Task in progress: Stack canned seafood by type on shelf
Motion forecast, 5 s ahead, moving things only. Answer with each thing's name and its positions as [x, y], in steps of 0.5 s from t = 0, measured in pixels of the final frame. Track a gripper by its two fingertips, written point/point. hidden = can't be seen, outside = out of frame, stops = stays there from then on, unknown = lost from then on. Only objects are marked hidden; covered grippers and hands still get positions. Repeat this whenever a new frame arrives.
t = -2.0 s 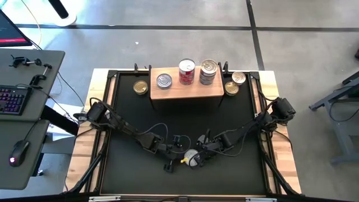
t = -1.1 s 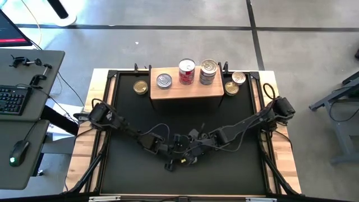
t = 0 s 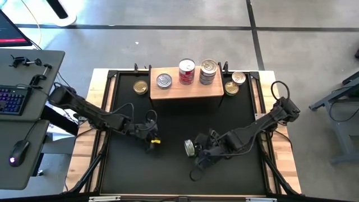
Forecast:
silver can with green label: [190, 148] [188, 144] hidden hidden [169, 114] [163, 78] stops
left gripper: [159, 136]/[155, 147] [168, 119]/[167, 120] [167, 115]/[165, 116] [152, 98]/[151, 99] [137, 80]/[137, 82] [141, 90]/[140, 91] [141, 90]/[140, 91] [141, 90]/[141, 91] stops
right gripper: [189, 140]/[193, 155] [187, 137]/[191, 152] [185, 137]/[188, 151] [177, 121]/[179, 137] [169, 105]/[171, 122] [165, 70]/[164, 86] [165, 71]/[164, 87] stops

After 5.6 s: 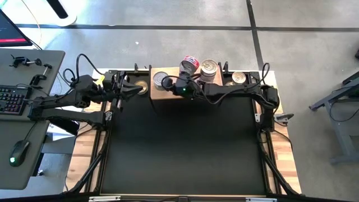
left gripper: [143, 87]/[142, 89] [145, 89]/[145, 91] [153, 89]/[153, 91] [157, 85]/[157, 86] [156, 81]/[156, 82] [156, 80]/[155, 82] [156, 80]/[155, 82] [151, 78]/[150, 79] [143, 75]/[142, 77] [142, 79]/[141, 80] [141, 82]/[140, 84]
right gripper: [167, 73]/[164, 91] [184, 72]/[185, 91] [197, 69]/[200, 87] [198, 64]/[206, 80] [196, 61]/[205, 76] [196, 61]/[201, 78] [194, 59]/[198, 77] [194, 56]/[197, 71] [194, 53]/[196, 67] [192, 55]/[193, 69] [191, 57]/[190, 71]

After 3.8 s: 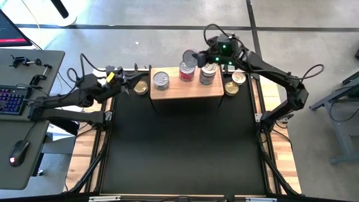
can with pink-red label: [191, 58] [190, 61] [189, 63] [188, 65] [190, 62] [190, 61] [189, 62] [187, 63] stops
left gripper: [143, 74]/[142, 75] [142, 77]/[142, 79] [141, 81]/[141, 83] [140, 85]/[140, 86] [140, 88]/[140, 89] stops
right gripper: [194, 53]/[197, 66] [193, 54]/[194, 68] [191, 56]/[191, 71] [190, 58]/[188, 73] [192, 55]/[188, 70] [193, 54]/[188, 69] [192, 55]/[187, 69] [190, 56]/[185, 71] stops

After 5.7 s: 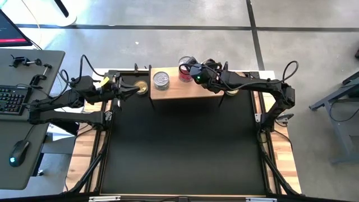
silver can with green label: [161, 80] [161, 80] [161, 80] [161, 80] [161, 80] [160, 80] [156, 78] [152, 77] stops
can with pink-red label: [187, 65] [187, 65] [187, 65] [187, 65] [187, 65] [186, 65] [182, 64] [178, 63] stops
wooden shelf: [186, 84] [186, 84] [186, 84] [186, 84] [186, 84] [185, 84] [181, 84] [178, 83] stops
silver pull-tab can: [162, 83] [162, 83] [162, 83] [162, 83] [162, 83] [161, 83] [157, 82] [153, 80] stops
left gripper: [140, 88]/[140, 89] [147, 92]/[146, 93] [154, 96]/[153, 98] [158, 95]/[157, 96] [160, 90]/[160, 91] [158, 86]/[158, 88] [156, 86]/[155, 88] [155, 86]/[154, 87] stops
right gripper: [193, 57]/[190, 76] [196, 75]/[196, 93] [200, 92]/[203, 110] [208, 96]/[211, 112] [220, 91]/[221, 103] [220, 89]/[220, 101] [222, 86]/[225, 98] [224, 83]/[231, 94] [225, 85]/[234, 94] [231, 83]/[229, 98] [233, 85]/[232, 101]

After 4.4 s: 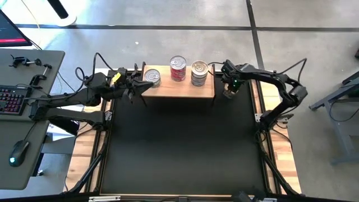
gold-lidded can: [231, 90] [233, 92] [235, 95] [240, 101] [239, 102] [236, 106] [233, 111] [227, 120] [215, 133] [199, 143] [188, 145]
left gripper: [154, 83]/[153, 85] [154, 83]/[153, 85] [154, 83]/[153, 85] [153, 82]/[152, 84] [151, 81]/[151, 82] [151, 80]/[151, 82] [151, 80]/[150, 82] [151, 81]/[151, 83] [152, 101]/[151, 104] [154, 131]/[152, 136] [159, 137]/[156, 145]
right gripper: [230, 82]/[229, 98] [233, 85]/[231, 100] [236, 87]/[233, 103] [241, 94]/[236, 108] [241, 95]/[234, 111] [236, 99]/[236, 115] [231, 104]/[237, 119] [225, 112]/[235, 127] [213, 125]/[226, 142] [198, 135]/[211, 152] [190, 137]/[200, 154]

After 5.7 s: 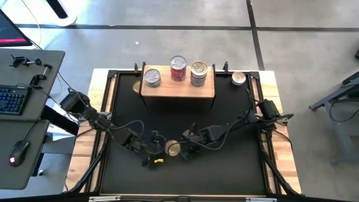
gold-lidded can: [173, 148] [173, 149] [173, 149] [173, 149] [174, 148] [174, 147] [173, 146] [173, 146] [173, 146] [169, 143] [163, 139]
left gripper: [165, 145]/[162, 157] [172, 143]/[167, 157] [173, 143]/[168, 156] [173, 142]/[169, 155] [174, 141]/[170, 155] [168, 141]/[164, 154] [158, 141]/[154, 153] [155, 141]/[152, 149] [152, 141]/[150, 145] [142, 135]/[140, 137] [130, 127]/[128, 128]
right gripper: [178, 141]/[184, 158] [176, 141]/[182, 157] [173, 141]/[179, 157] [172, 141]/[177, 156] [172, 141]/[176, 155] [172, 140]/[176, 154] [171, 139]/[176, 153] [171, 140]/[176, 154] [171, 140]/[176, 154] [166, 137]/[171, 151] [161, 132]/[165, 147]

